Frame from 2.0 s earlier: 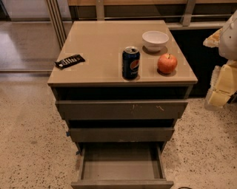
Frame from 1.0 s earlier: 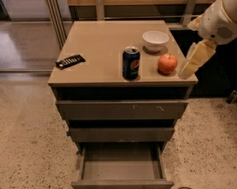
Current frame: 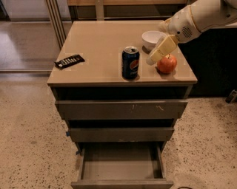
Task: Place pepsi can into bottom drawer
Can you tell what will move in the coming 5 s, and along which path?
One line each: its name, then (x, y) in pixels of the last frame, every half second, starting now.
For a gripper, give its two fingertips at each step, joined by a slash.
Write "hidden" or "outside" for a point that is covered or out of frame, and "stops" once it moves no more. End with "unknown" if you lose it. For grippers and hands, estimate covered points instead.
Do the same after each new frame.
blue Pepsi can: (131, 63) (131, 63) (131, 63) (131, 63) (131, 63) (131, 63) (131, 61) (131, 61) (131, 63) (136, 75) (139, 91)
robot gripper with yellow fingers: (149, 61)/(159, 26) (149, 65)/(156, 30) (145, 69)/(150, 34) (141, 71)/(146, 36) (136, 73)/(143, 39) (131, 73)/(137, 44) (128, 67)/(133, 49) (128, 67)/(134, 49) (130, 70)/(134, 51) (135, 82)/(139, 60) (139, 98)/(142, 75)

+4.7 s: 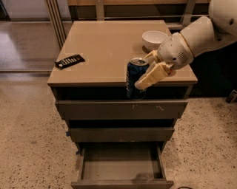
blue Pepsi can: (137, 79) (140, 97) (143, 115) (146, 139) (146, 158) (146, 158) (142, 160) (138, 162) (136, 164) (136, 163) (135, 160)
robot gripper with yellow fingers: (137, 86)/(140, 63) (140, 105)/(143, 82) (142, 124)/(145, 101) (146, 148)/(148, 126) (146, 165)/(148, 145) (145, 166)/(147, 146) (141, 168)/(143, 149) (137, 169)/(138, 153) (136, 171)/(137, 155) (135, 170)/(136, 154) (134, 167)/(135, 152)

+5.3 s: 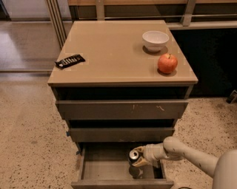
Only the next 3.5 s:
blue Pepsi can: (134, 158) (133, 160) (133, 161) (133, 163) (134, 165) (133, 165) (133, 165) (133, 163)
robot gripper with yellow fingers: (133, 165)/(134, 150) (133, 166)/(134, 152) (132, 168)/(134, 154) (132, 169)/(133, 155) (133, 171)/(134, 157) (132, 171)/(133, 157) (132, 171)/(133, 157) (132, 169)/(134, 155)

